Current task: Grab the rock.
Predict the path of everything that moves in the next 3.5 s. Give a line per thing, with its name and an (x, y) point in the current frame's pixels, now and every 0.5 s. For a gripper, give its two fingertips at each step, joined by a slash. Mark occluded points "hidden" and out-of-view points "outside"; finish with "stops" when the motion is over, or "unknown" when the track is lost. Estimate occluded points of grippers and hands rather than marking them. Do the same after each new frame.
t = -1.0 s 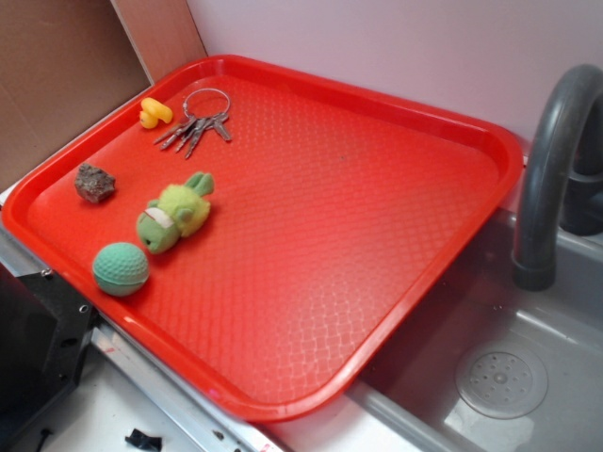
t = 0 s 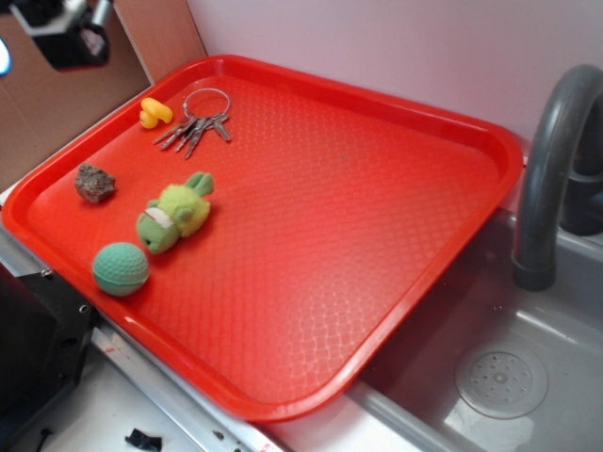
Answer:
rough brown rock: (95, 184) (95, 184) (95, 184) (95, 184) (98, 182) (105, 176) (109, 168) (118, 111)
robot's right gripper: outside/(78, 49) (58, 129)/(128, 96) (72, 178)/(123, 137) (79, 198)/(126, 159) (91, 204)/(132, 171) (99, 201)/(131, 175) (102, 186)/(141, 164) (113, 113)/(164, 99)

